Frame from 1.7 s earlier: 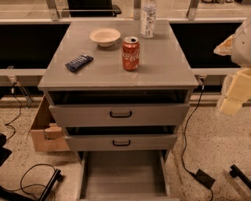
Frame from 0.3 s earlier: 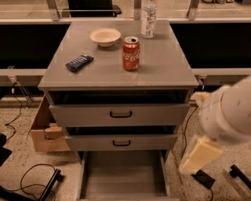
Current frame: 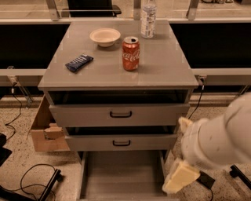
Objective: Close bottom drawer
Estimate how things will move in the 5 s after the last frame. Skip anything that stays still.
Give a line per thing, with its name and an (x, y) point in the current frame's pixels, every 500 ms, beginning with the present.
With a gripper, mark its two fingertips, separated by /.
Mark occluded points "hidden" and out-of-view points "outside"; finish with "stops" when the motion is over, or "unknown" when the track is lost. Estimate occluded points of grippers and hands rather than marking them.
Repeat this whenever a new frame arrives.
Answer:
robot gripper with yellow fingers: (180, 119)/(167, 191) (174, 142)/(160, 199) (168, 153)/(155, 199) (166, 156)/(152, 199) outside outside outside outside outside outside outside

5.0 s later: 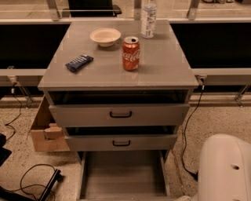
gray drawer with black handle: (124, 181) (124, 181) (124, 179) (123, 175) (123, 172) (123, 168) (123, 166) (123, 163) (123, 159) stops
robot gripper with yellow fingers: outside outside outside outside outside (147, 177)/(139, 188) (146, 174)/(138, 185) (147, 170)/(137, 180) (147, 165)/(138, 174) (147, 165)/(138, 175) (147, 165)/(136, 179)

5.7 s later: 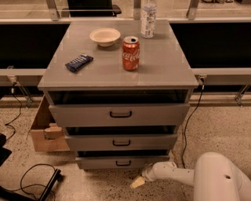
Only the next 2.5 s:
robot gripper with yellow fingers: (146, 165)/(131, 186) (145, 167)/(132, 186) (142, 172)/(135, 183) (151, 179)/(145, 190) outside outside

